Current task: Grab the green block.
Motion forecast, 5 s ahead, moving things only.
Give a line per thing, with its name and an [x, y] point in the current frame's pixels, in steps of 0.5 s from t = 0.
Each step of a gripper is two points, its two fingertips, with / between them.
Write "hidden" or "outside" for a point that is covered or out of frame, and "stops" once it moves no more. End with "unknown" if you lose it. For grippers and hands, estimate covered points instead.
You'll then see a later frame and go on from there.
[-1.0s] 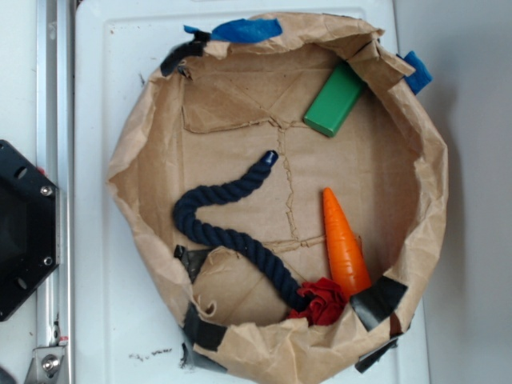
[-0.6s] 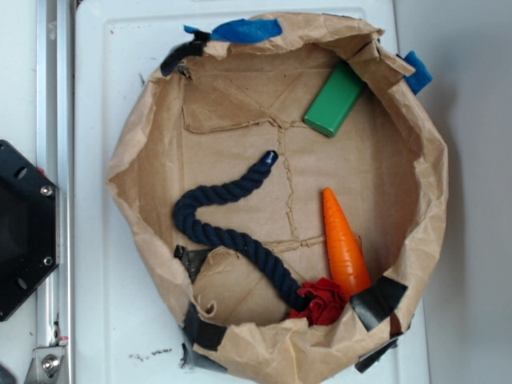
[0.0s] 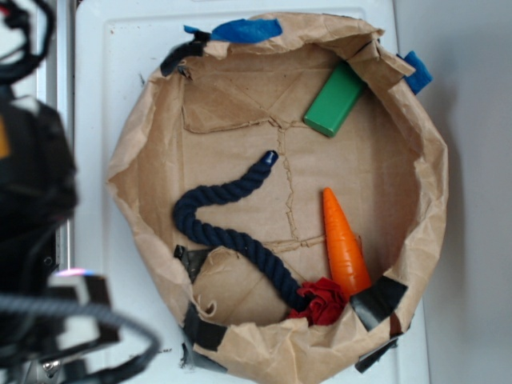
robot's right gripper: [61, 162]/[93, 287] [225, 116]/[264, 199] [269, 83]/[309, 157] [271, 82]/[311, 156] [287, 101]/[342, 163] [272, 121]/[317, 180] [271, 106]/[316, 163] [282, 88]/[328, 144] [288, 83]/[334, 137] [311, 110]/[353, 164] [328, 98]/[371, 151]

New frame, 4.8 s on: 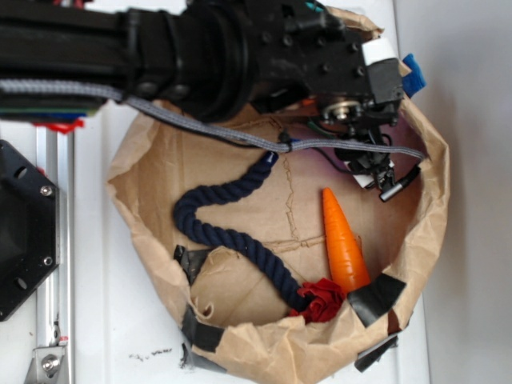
green block: [336, 98] [336, 98] hidden [336, 98] hidden hidden hidden hidden [342, 100] [329, 118] [316, 137]
robot's right gripper: [323, 103]/[366, 157] [328, 94]/[372, 146] [292, 97]/[339, 146] [281, 84]/[333, 129] [288, 85]/[344, 126] [301, 94]/[356, 135] [305, 97]/[358, 138] [317, 95]/[358, 130] [319, 91]/[359, 127] [308, 99]/[337, 147] [284, 140]/[298, 203]

